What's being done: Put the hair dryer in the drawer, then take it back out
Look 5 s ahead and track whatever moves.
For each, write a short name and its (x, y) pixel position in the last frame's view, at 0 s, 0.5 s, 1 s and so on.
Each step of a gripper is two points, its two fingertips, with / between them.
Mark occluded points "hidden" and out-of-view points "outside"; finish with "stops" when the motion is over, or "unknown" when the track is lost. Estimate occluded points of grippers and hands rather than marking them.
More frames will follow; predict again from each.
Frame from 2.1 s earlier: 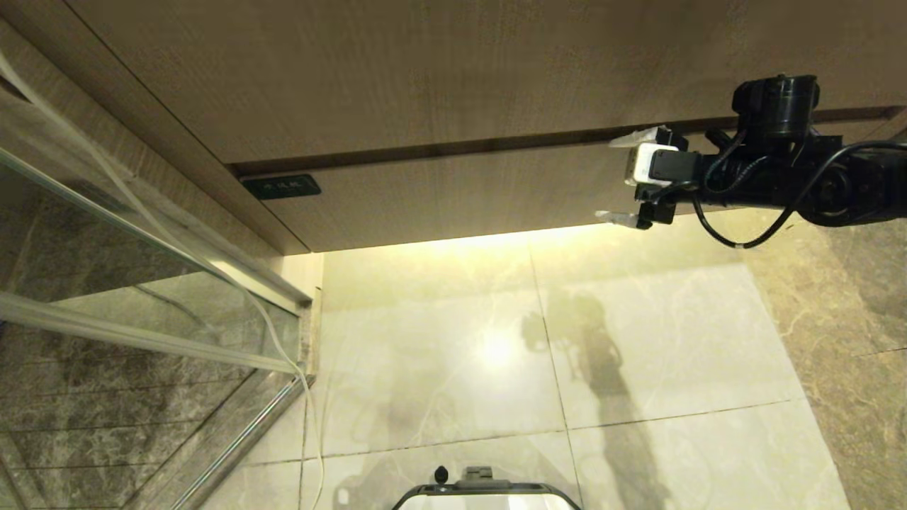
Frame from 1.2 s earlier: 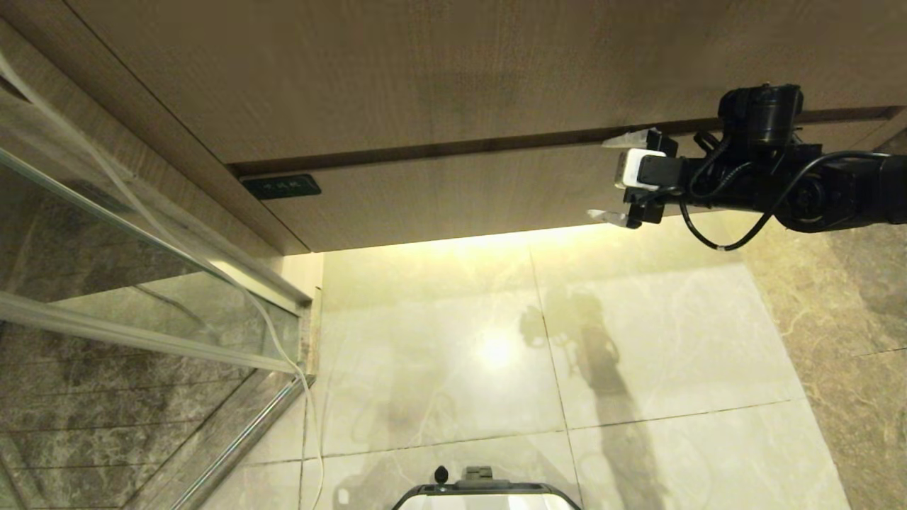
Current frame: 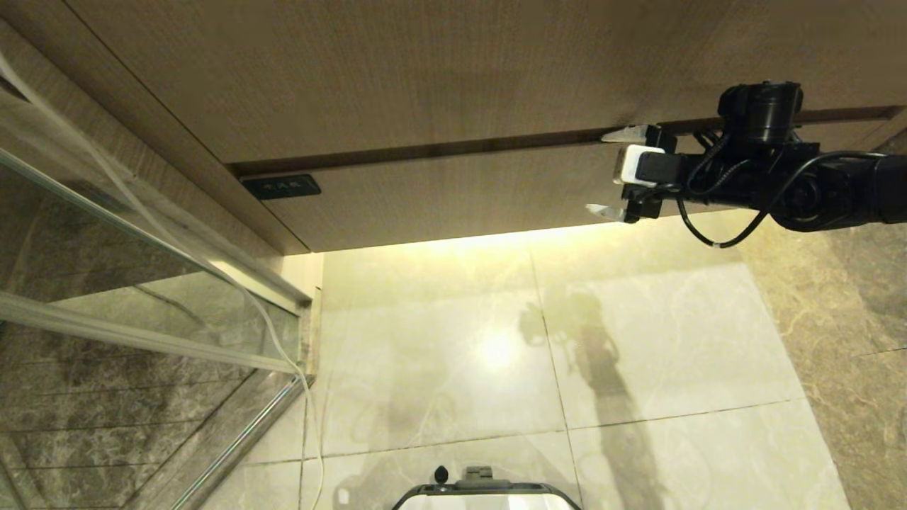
wooden drawer: (539, 173) (541, 182) (543, 191) (546, 201) (553, 220) (565, 257) (577, 297) stops
white hair dryer: hidden hidden hidden hidden (724, 170) (751, 213) (769, 249) stops
robot's right gripper: (587, 205)/(600, 136) (580, 210)/(592, 145) (595, 237)/(606, 175) (602, 247)/(613, 185) (641, 305)/(643, 238) (702, 337)/(708, 257) outside/(897, 406) (886, 484)/outside (880, 382)/outside (888, 223)/(890, 222) (877, 220)/(879, 219)

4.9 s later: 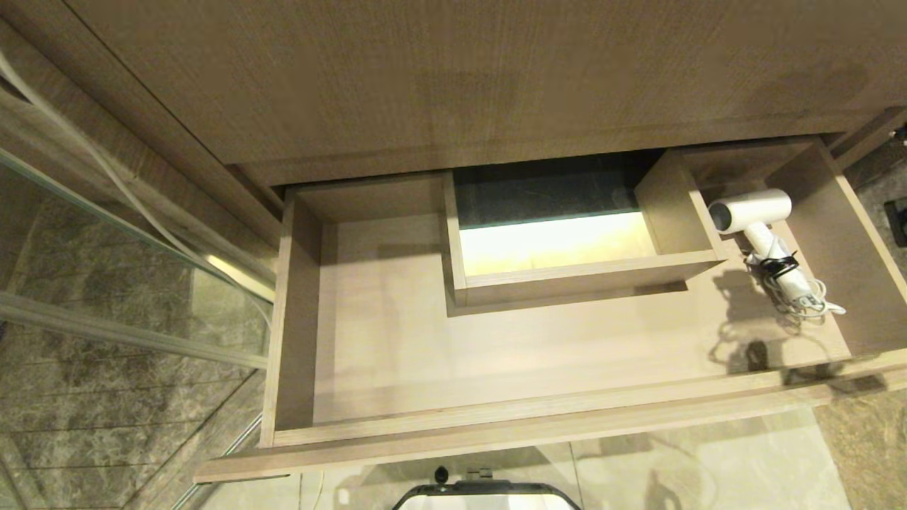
white hair dryer: (769, 249) (769, 249) (769, 249) (769, 249) (769, 249) (771, 249) (778, 247) (820, 237) hidden hidden hidden
robot's right gripper: (882, 217)/(884, 217) (838, 235)/(845, 234) (781, 236)/(823, 232) (741, 248)/(786, 245) (730, 248)/(775, 237) (738, 251)/(766, 244) (748, 246)/(769, 241) (776, 239)/(799, 234) (865, 241)/(898, 233) outside outside

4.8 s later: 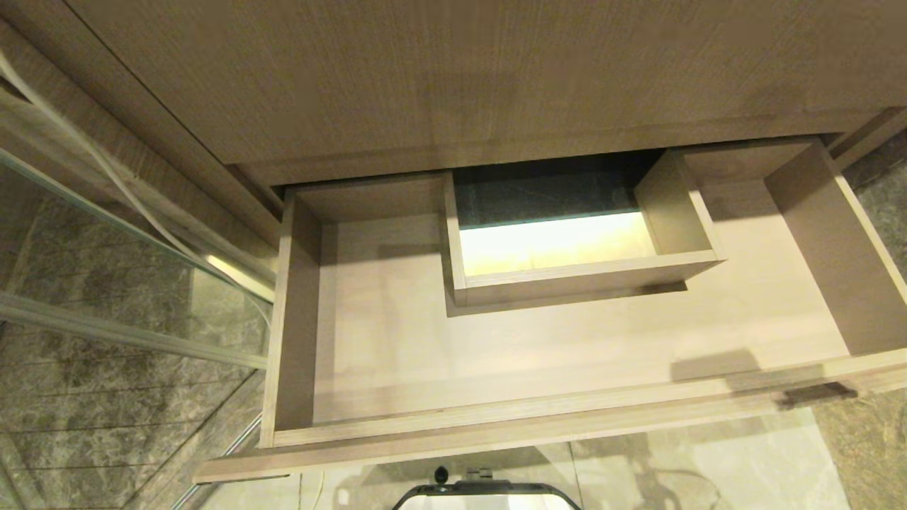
wooden drawer: (577, 297) (577, 298) (574, 300) (564, 310) (557, 319) (550, 326) (546, 331) stops

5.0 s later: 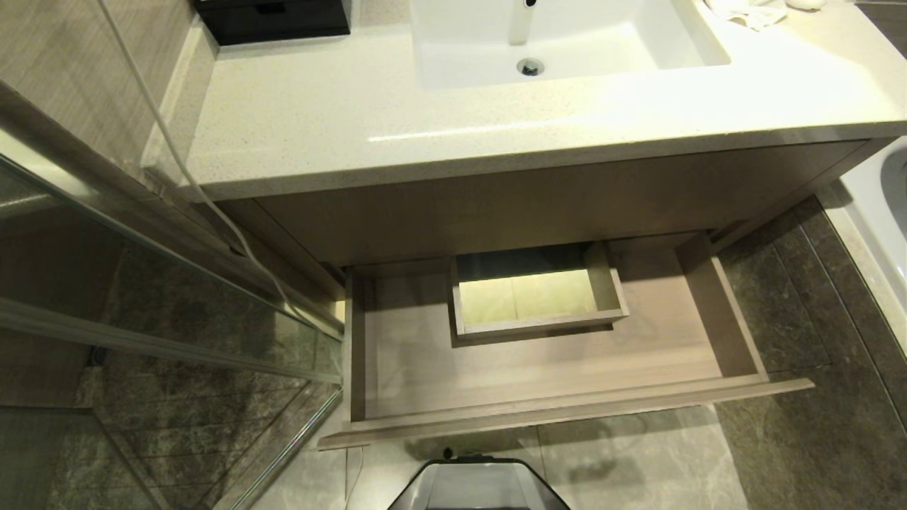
wooden drawer: (543, 334) (539, 333) (527, 333) (531, 334) (543, 333) (615, 362) (670, 392) (668, 391) (672, 410) (678, 430) (685, 455)

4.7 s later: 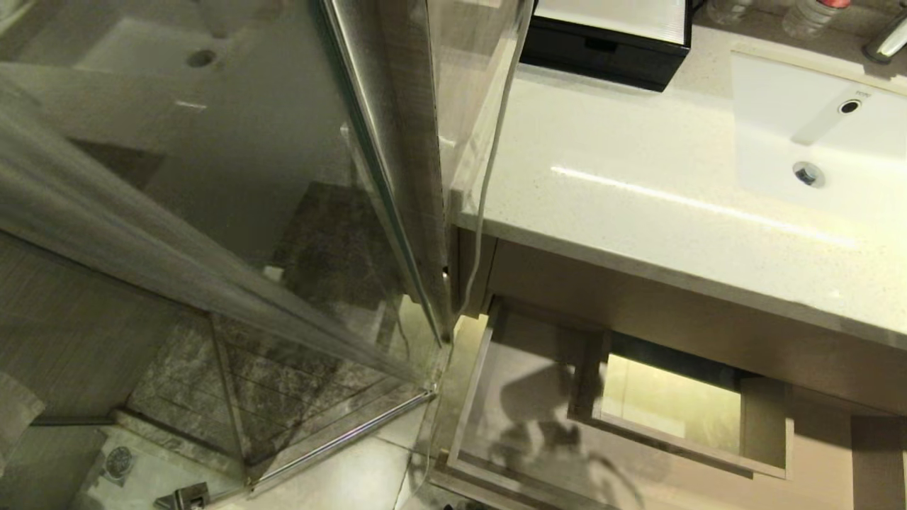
wooden drawer: (680, 439) (689, 468) (696, 493) stops
white hair dryer: hidden hidden hidden hidden hidden (754, 185) (713, 211) (692, 218) stops
robot's right gripper: outside outside outside outside (821, 229)/(837, 194) (708, 229)/(715, 199) (676, 246)/(682, 219) (655, 254)/(665, 216) (683, 254)/(698, 196) (752, 257)/(776, 180) (881, 250)/(905, 203)

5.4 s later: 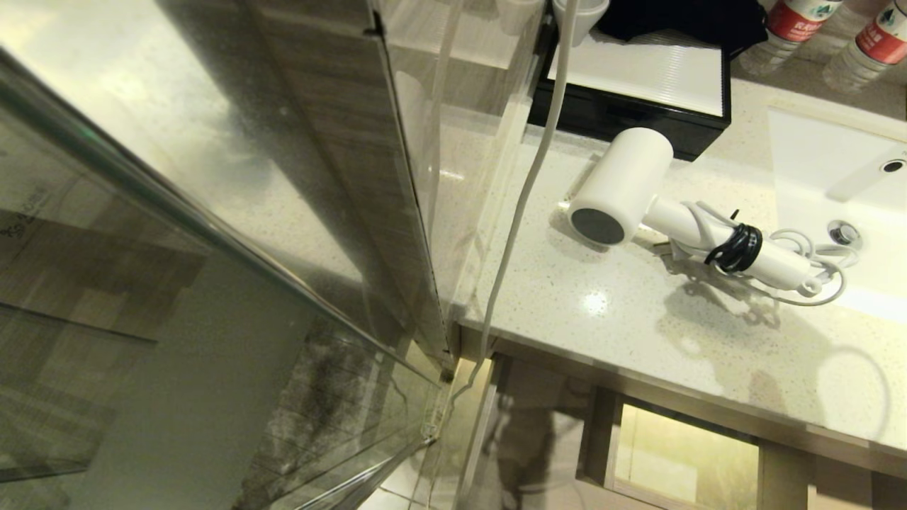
wooden drawer: (696, 493) (691, 477) (682, 445) (674, 416) (667, 388) (664, 365) (667, 353) (678, 351) (693, 344) (711, 336) (731, 343)
white hair dryer: (692, 220) (679, 190) (659, 137) (641, 94) (626, 57) (619, 27) (621, 0) (635, 0) hidden hidden hidden

